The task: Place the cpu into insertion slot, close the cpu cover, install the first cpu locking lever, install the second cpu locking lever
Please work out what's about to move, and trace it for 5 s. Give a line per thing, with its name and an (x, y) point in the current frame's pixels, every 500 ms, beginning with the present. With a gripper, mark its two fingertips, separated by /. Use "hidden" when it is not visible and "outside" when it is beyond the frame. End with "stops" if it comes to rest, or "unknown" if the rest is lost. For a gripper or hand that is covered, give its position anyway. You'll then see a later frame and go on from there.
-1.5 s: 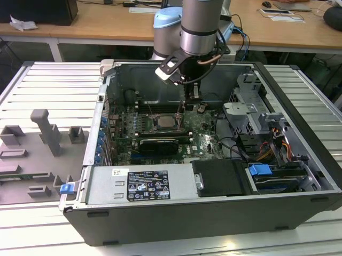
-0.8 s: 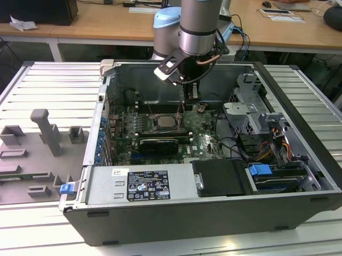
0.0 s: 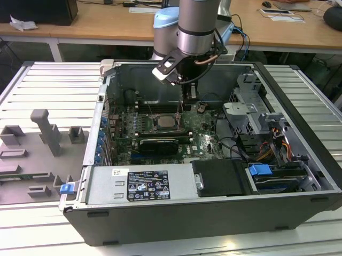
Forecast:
metal CPU socket cover: (179, 115) (175, 117) (171, 119) (167, 121) stops
gripper: (187, 111)/(187, 110) (186, 111)/(186, 110) (185, 111)/(185, 110) (185, 111)/(185, 110) (184, 111)/(184, 111) (183, 111)/(183, 111) (182, 111)/(182, 111) (181, 111)/(181, 111) (180, 112)/(180, 111) (178, 112)/(178, 112) (176, 114)/(176, 113)

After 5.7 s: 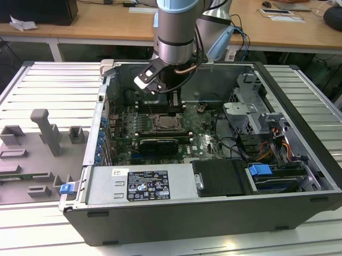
gripper: (172, 117)/(172, 116) (169, 117)/(169, 117) (167, 118)/(167, 117) (166, 118)/(166, 117) (166, 117)/(166, 117) (166, 117)/(166, 117) (166, 116)/(166, 116) (167, 115)/(166, 115) (167, 114)/(167, 114) (167, 111)/(167, 111) (167, 110)/(167, 109)

